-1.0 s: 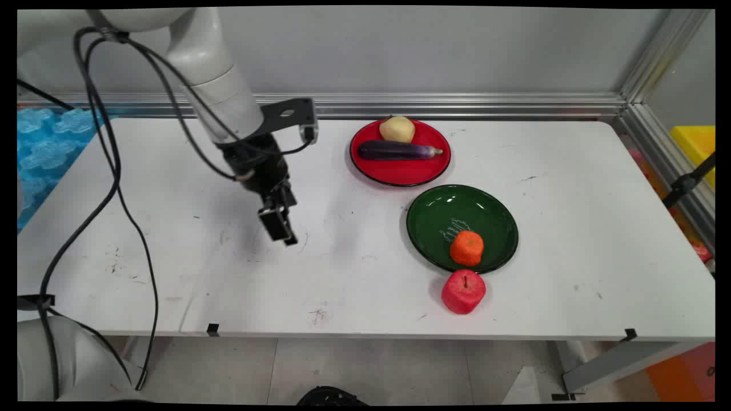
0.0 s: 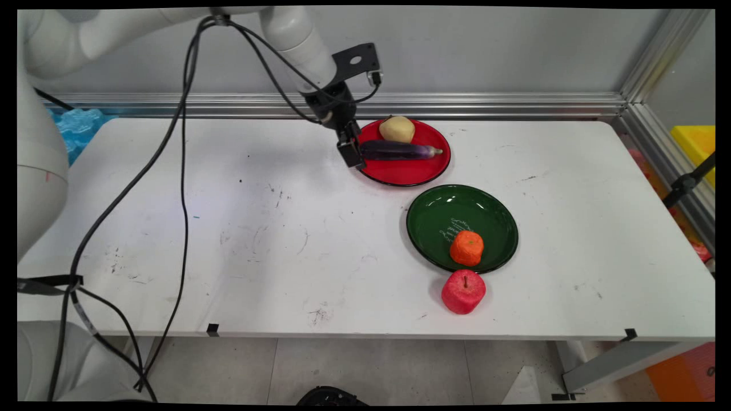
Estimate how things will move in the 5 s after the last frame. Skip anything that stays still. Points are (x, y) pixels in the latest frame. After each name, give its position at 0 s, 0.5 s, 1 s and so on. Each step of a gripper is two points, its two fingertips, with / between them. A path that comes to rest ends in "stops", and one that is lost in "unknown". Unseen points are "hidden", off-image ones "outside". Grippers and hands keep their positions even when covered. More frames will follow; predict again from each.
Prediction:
purple eggplant: (399, 151) (399, 151) (399, 151) (400, 151) (404, 150) (412, 152) (431, 164) (451, 176) (462, 188) (464, 200) (465, 212)
black robot gripper: (361, 168)/(359, 145) (367, 165)/(364, 144) (372, 163)/(370, 142) (377, 160)/(374, 141) (380, 159)/(377, 141) (386, 160)/(383, 143) (405, 173)/(401, 156) (423, 187)/(419, 169) (434, 200)/(429, 182) (436, 212)/(432, 195) (438, 223)/(434, 205)

